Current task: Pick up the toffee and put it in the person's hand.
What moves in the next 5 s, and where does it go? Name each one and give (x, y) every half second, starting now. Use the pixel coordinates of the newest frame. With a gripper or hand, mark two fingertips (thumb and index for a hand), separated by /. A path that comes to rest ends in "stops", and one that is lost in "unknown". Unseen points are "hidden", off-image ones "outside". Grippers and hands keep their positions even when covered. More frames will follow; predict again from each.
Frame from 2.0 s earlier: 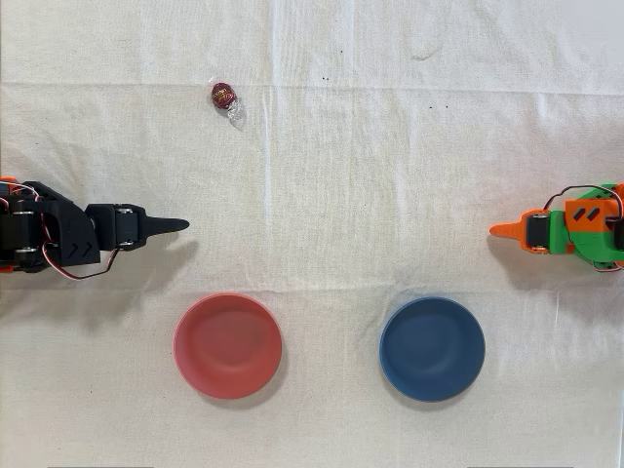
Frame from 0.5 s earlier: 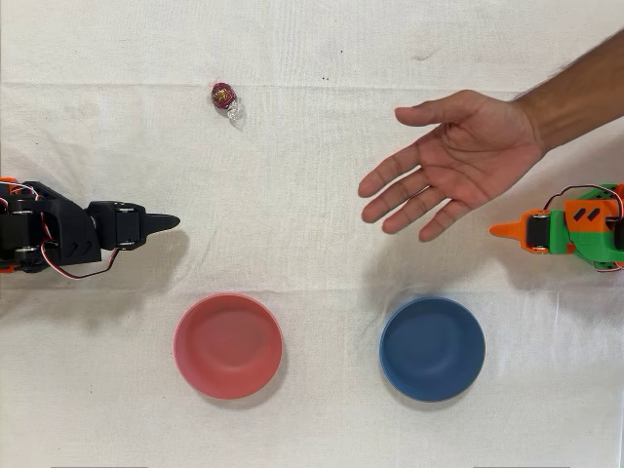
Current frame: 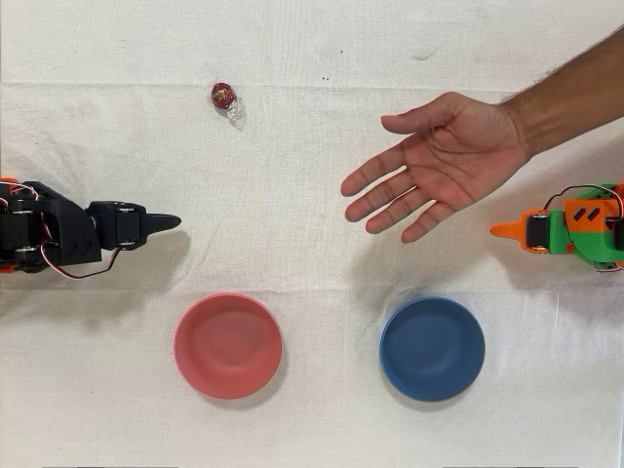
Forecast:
left gripper: (181, 220)/(178, 221) (191, 205)/(188, 206) (216, 175)/(213, 177) (242, 147)/(235, 150) (255, 124)/(237, 132) (251, 119)/(229, 129) (249, 106)/(226, 119) (247, 93)/(223, 108) (245, 84)/(221, 100) (242, 88)/(223, 100) (240, 88)/(223, 98)
person's hand: (383, 122)/(343, 191) (381, 132)/(343, 198) (372, 131)/(336, 197) (367, 136)/(331, 202) (366, 139)/(332, 206) (364, 142)/(331, 209) (358, 138)/(326, 205) (353, 134)/(321, 202) (349, 130)/(316, 199) (346, 129)/(315, 197) (345, 134)/(313, 201)

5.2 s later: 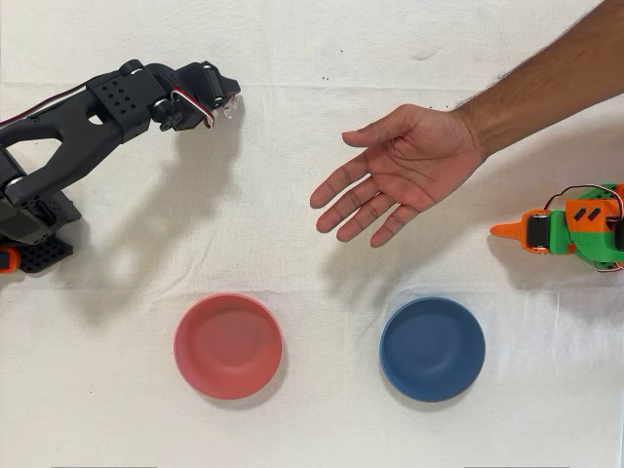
red wrapped toffee: (224, 94) (235, 92) (260, 109) (289, 136) (312, 151) (357, 179) (378, 181) hidden hidden hidden hidden
left gripper: (240, 88)/(222, 97) (252, 86)/(234, 96) (277, 103)/(261, 111) (308, 130)/(291, 136) (334, 148)/(316, 152) (367, 166)/(351, 172) (372, 177)/(358, 181) (336, 183)/(327, 186) (277, 193)/(272, 194) (217, 202)/(214, 203) (188, 209)/(186, 210)
person's hand: (344, 137)/(312, 203) (343, 137)/(311, 202) (341, 138)/(309, 202) (339, 131)/(312, 208) (335, 118)/(312, 209) (331, 117)/(311, 205) (333, 123)/(316, 207) outside outside outside outside

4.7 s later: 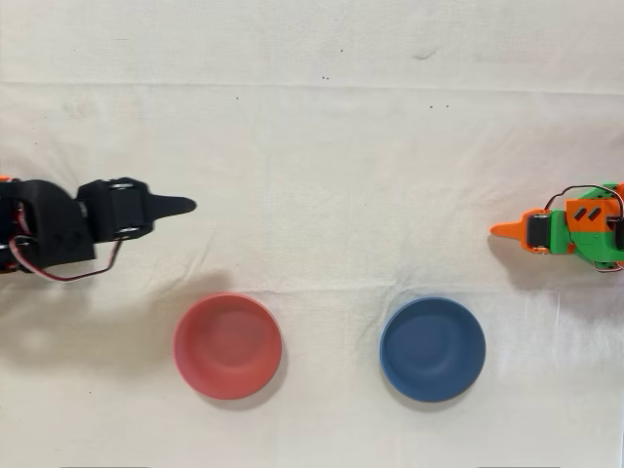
left gripper: (196, 205)/(194, 206) (182, 213)/(180, 214) (169, 220)/(167, 221) (173, 223)/(171, 223) (177, 225)/(175, 225) stops

